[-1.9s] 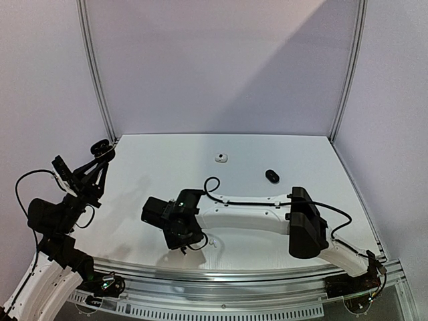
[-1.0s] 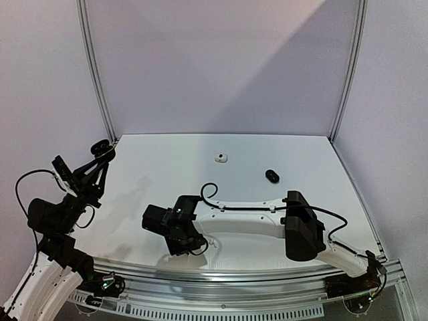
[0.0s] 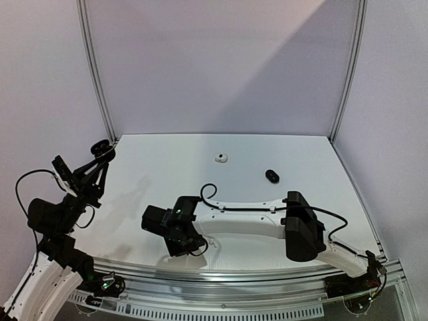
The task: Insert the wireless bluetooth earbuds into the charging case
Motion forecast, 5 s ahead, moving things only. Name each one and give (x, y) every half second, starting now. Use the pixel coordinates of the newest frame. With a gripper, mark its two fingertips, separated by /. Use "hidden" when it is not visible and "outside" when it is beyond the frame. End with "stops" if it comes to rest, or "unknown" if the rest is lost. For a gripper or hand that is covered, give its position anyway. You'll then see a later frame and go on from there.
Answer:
robot's right gripper: (183, 250)/(187, 248) (168, 219)/(173, 218) (117, 107)/(123, 107) (91, 135)/(96, 133) (88, 137)/(94, 134) (89, 146)/(94, 144) (90, 149)/(95, 146) stops

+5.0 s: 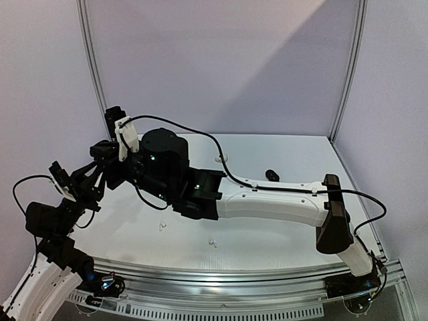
black square charging case: hidden (98, 152) (91, 154) (90, 154) (90, 154) hidden hidden hidden hidden hidden (94, 155)
robot's left gripper: (102, 160)/(106, 165) (99, 159)/(104, 165) (91, 161)/(96, 166) (91, 161)/(96, 167) (92, 162)/(97, 167) (92, 162)/(97, 167) (94, 163)/(99, 168) stops
robot's right gripper: (93, 150)/(98, 147) (88, 145)/(93, 142) (81, 141)/(86, 138) (75, 139)/(81, 136) (77, 154)/(82, 150) (80, 155)/(85, 151) (83, 157)/(89, 153) (84, 157)/(90, 152) (83, 157)/(92, 151) (83, 156)/(92, 150) (82, 156)/(94, 148)

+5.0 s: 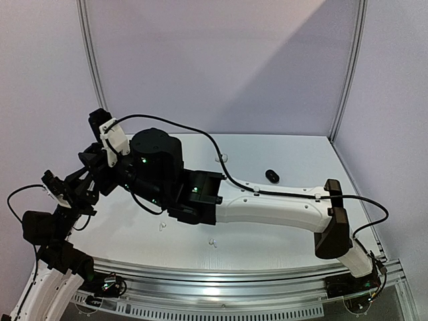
black square charging case: (94, 155) (104, 157) (114, 161) (123, 169) (132, 165) (116, 152) (114, 151) (113, 151) (116, 156) (204, 160) (248, 180)
robot's left gripper: (95, 163)/(100, 168) (99, 163)/(104, 168) (112, 167)/(116, 176) (124, 185)/(127, 194) (128, 167)/(127, 173) (114, 153)/(111, 160) (113, 154)/(109, 161) (112, 154)/(109, 162) (114, 152)/(109, 162) (120, 153)/(127, 157) (117, 160)/(128, 161)
robot's right gripper: (81, 155)/(94, 146) (79, 157)/(94, 145) (104, 116)/(125, 107) (122, 155)/(141, 147) (137, 159)/(164, 144) (125, 152)/(145, 136) (115, 165)/(119, 160) (110, 162)/(117, 154) (112, 161)/(116, 156) (198, 163)/(203, 163) (257, 188)/(262, 190)

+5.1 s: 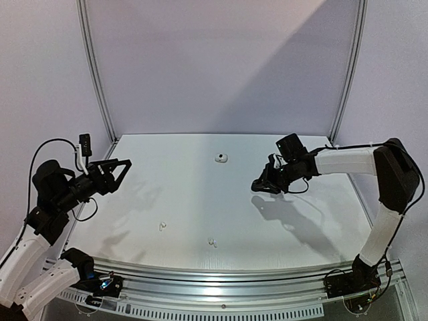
black square charging case: (258, 186) (259, 196) stops
white charging case: (221, 158) (221, 158) (221, 158) (221, 158) (221, 158) (220, 158) (208, 163) (193, 169) stops
robot's left gripper: (118, 161)/(130, 162) (124, 161)/(138, 160) (130, 151)/(146, 152) (128, 139)/(144, 140) (134, 137)/(149, 139) (134, 135)/(149, 138) (134, 136)/(149, 139) (141, 149)/(153, 152) (166, 139)/(175, 145) (187, 155)/(194, 166) (187, 163)/(191, 176)
robot's right gripper: (255, 186)/(259, 189) (256, 195)/(262, 198) (257, 176)/(273, 181) (231, 125)/(247, 130) (218, 138)/(228, 147) (217, 145)/(224, 153) (209, 157)/(214, 161) (192, 172)/(198, 175) (216, 155)/(227, 157) (229, 150)/(242, 151) (231, 152)/(244, 154)

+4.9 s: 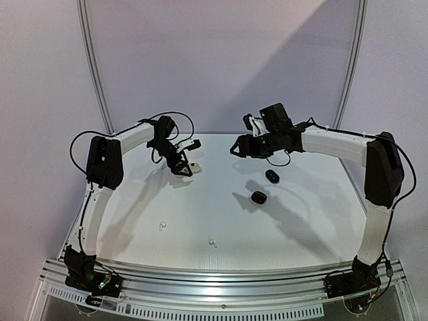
white charging case: (193, 169) (193, 169) (196, 170) (198, 167) (196, 121) (198, 108) (200, 107) (201, 107) (201, 109) (206, 125) (204, 130)
robot's left gripper: (187, 162)/(191, 174) (189, 165)/(192, 177) (192, 168)/(193, 175) (194, 166)/(196, 173) (193, 117)/(196, 126) (197, 107)/(201, 116) (198, 106)/(201, 115) (198, 104)/(201, 113) (197, 103)/(202, 122) (193, 123)/(189, 135) (197, 128)/(192, 136)
robot's right gripper: (231, 152)/(244, 153) (231, 154)/(245, 155) (232, 155)/(246, 156) (231, 153)/(246, 154) (229, 118)/(241, 123) (209, 95)/(220, 102) (204, 99)/(212, 106) (200, 104)/(204, 107) (199, 108)/(202, 110) (206, 126)/(208, 123) (202, 135)/(204, 130)

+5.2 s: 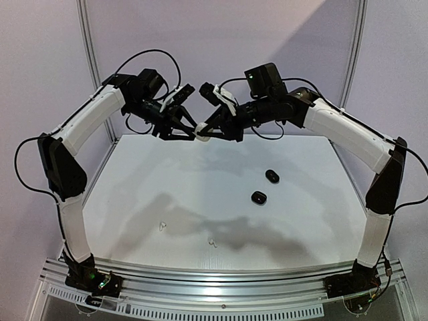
white charging case: (203, 132) (203, 130) (203, 123) (182, 103) (158, 83) (156, 76) (159, 76) (160, 78) (178, 114) (177, 140) (176, 139)
robot's left gripper: (198, 130)/(194, 137) (198, 130)/(196, 134) (199, 125)/(196, 128) (166, 96)/(165, 98) (156, 89)/(156, 92) (154, 82)/(153, 85) (157, 83)/(156, 86) (158, 84)/(157, 87) (165, 114)/(162, 131) (172, 138)/(169, 148) (174, 141)/(171, 150)
robot's right gripper: (201, 133)/(203, 128) (200, 132)/(202, 127) (195, 130)/(205, 110) (213, 68)/(224, 54) (183, 72)/(189, 69) (165, 79)/(170, 75) (162, 83)/(165, 81) (162, 84)/(163, 83) (181, 118)/(183, 115) (181, 143)/(182, 138) (181, 142)/(182, 137)

